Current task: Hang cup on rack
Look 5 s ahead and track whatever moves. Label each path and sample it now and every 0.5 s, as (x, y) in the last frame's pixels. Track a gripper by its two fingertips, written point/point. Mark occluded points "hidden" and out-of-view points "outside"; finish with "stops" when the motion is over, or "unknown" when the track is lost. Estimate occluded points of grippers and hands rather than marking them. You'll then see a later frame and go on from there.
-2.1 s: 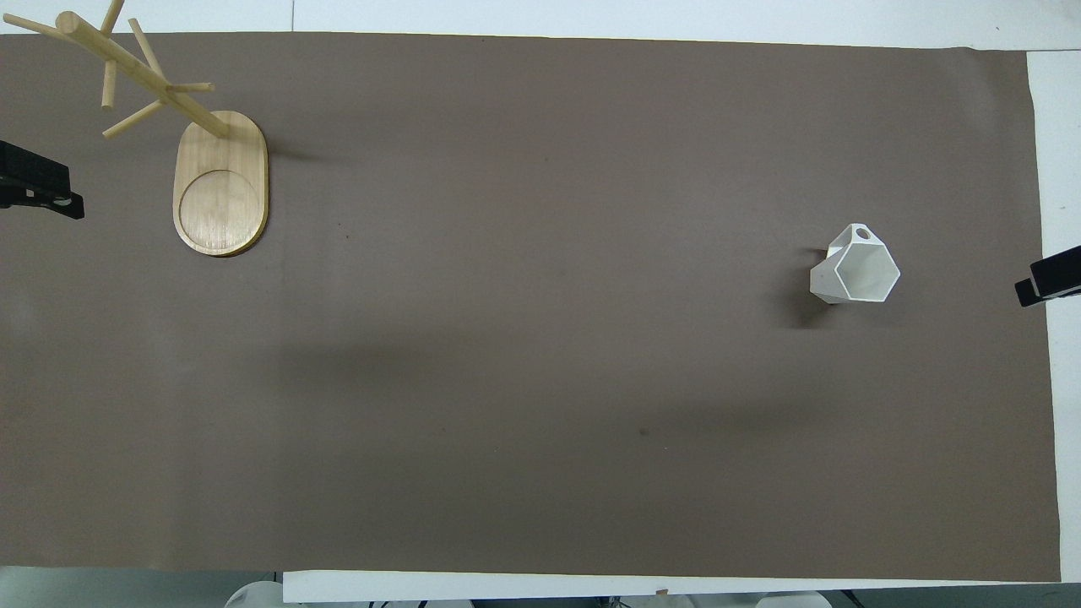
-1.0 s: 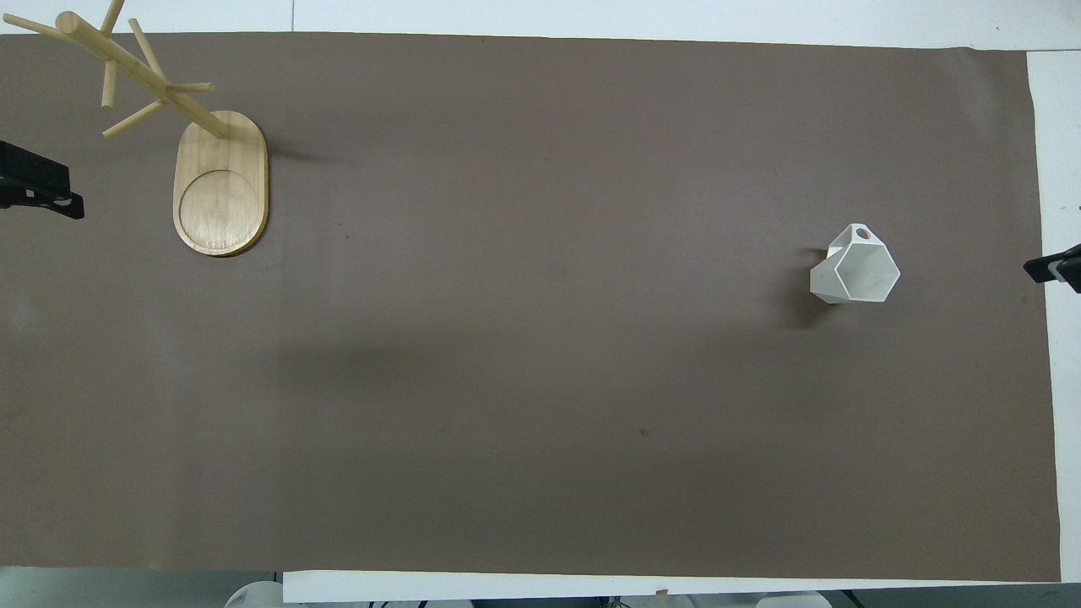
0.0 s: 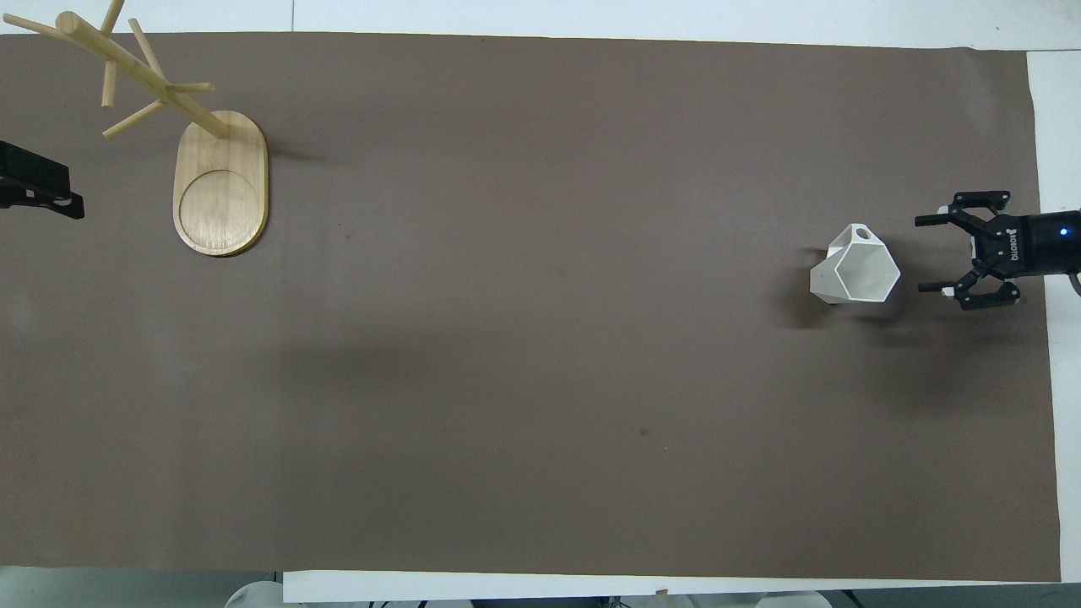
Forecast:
white faceted cup: (855, 265) (855, 265) (854, 264) (850, 265) (828, 277) (801, 276) (639, 227) (470, 199) (437, 204) stops
robot's left gripper: (66, 206)/outside (66, 206)/outside (66, 206)/outside (66, 206)/outside (66, 206)/outside (66, 206)/outside (67, 206)/outside (71, 207)/outside (146, 175)/(53, 198) (362, 161)/(288, 203) (425, 206)/(360, 241)
robot's right gripper: (912, 221)/(916, 282) (868, 253)/(872, 313) (849, 244)/(849, 303) (826, 241)/(827, 301) (807, 258)/(811, 315) (793, 261)/(798, 310) (623, 197)/(623, 255) (463, 195)/(442, 252) (449, 197)/(426, 253) stops

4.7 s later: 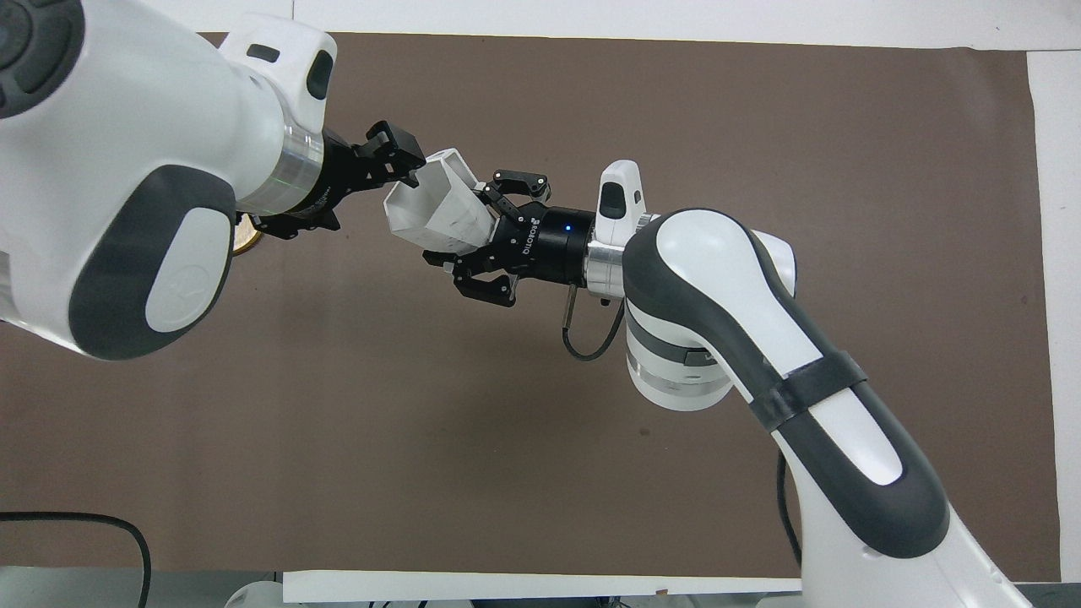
white faceted cup: (437, 204) (437, 205) (437, 207) (437, 208) (422, 194) (348, 152) (261, 113) (234, 107) (224, 115) (218, 113) (213, 112)
robot's left gripper: (404, 178)/(331, 218) (425, 217)/(373, 245) (401, 220)/(397, 223) (402, 221)/(398, 223) (388, 203)/(385, 205) (298, 168)/(295, 171) (226, 132)/(224, 135) (195, 133)/(194, 137) (193, 140)/(192, 143) (174, 145)/(173, 148) (171, 124)/(155, 172)
robot's right gripper: (449, 197)/(426, 253) (449, 198)/(427, 253) (447, 201)/(425, 257) (454, 194)/(428, 260) (458, 188)/(430, 256) (597, 154)/(590, 229) (796, 166)/(794, 239) (933, 173)/(911, 249) (1053, 235)/(972, 273) (1069, 270)/(973, 281) (1066, 281)/(968, 284)

